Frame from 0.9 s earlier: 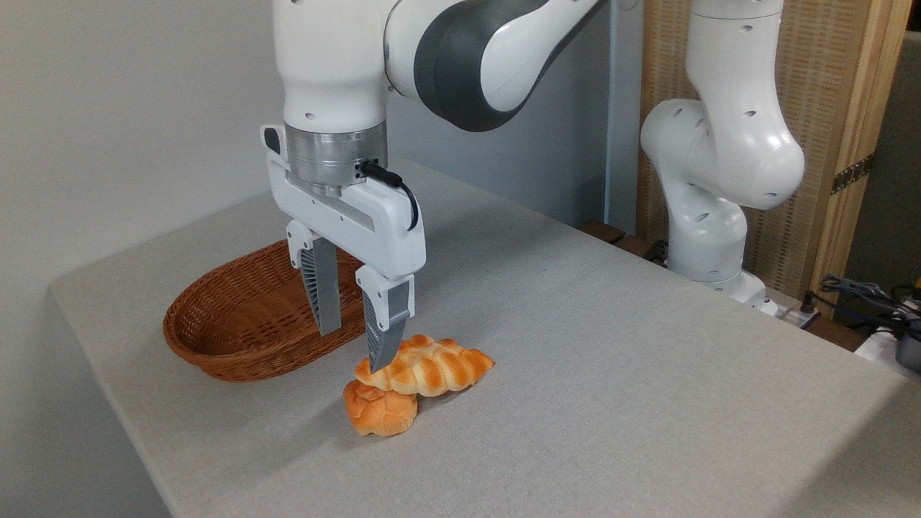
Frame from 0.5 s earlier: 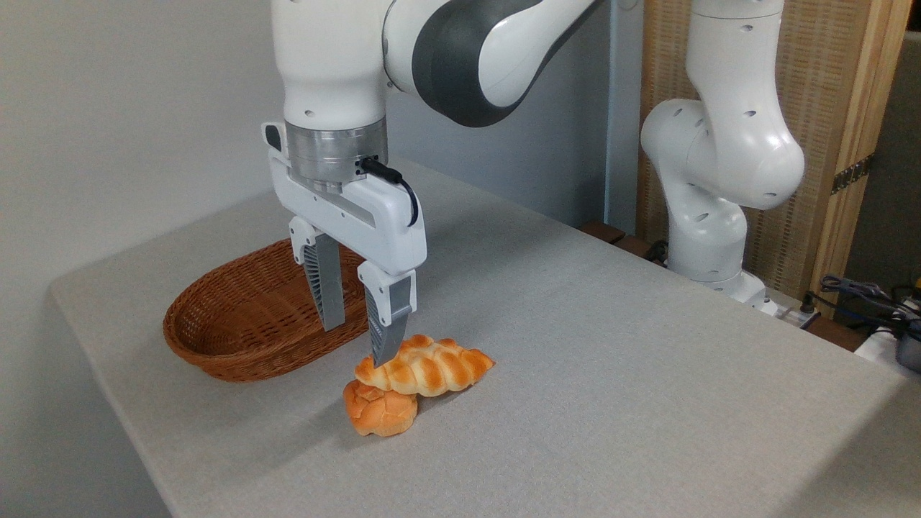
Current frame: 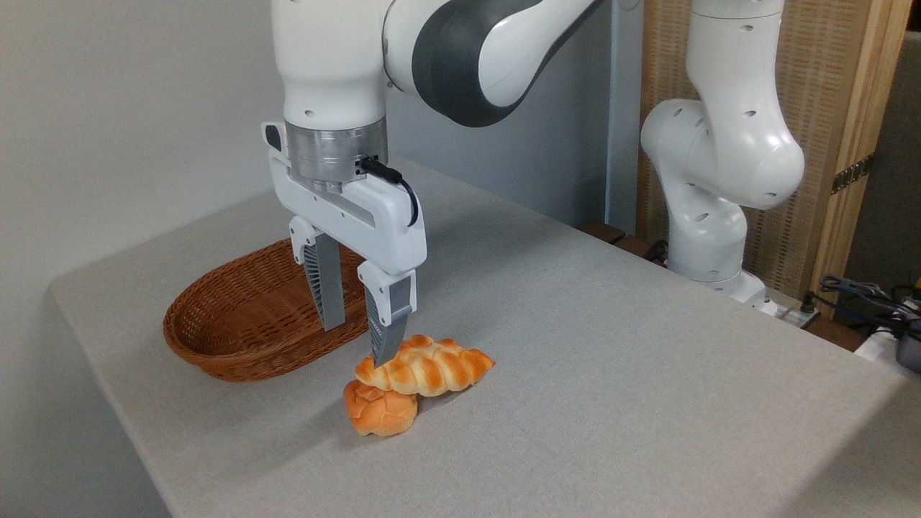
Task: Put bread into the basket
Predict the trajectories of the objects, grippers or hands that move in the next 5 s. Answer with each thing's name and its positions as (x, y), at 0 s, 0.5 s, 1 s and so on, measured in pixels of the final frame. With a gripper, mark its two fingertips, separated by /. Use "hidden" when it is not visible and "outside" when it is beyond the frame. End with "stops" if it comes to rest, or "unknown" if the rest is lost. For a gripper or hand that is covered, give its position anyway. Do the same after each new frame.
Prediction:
long croissant bread: (424, 367) (424, 367) (424, 367) (424, 367) (424, 367) (423, 361) (412, 329) (377, 280) (350, 256) (328, 273) (287, 299)
robot gripper: (378, 366)/(331, 329) (388, 365)/(345, 326) (397, 368)/(359, 326) (406, 388)/(370, 345) (409, 394)/(378, 355) (405, 379)/(382, 353) (400, 344)/(375, 318) (370, 297)/(344, 271) (346, 273)/(315, 249) (325, 287)/(295, 261) (315, 298)/(276, 267)

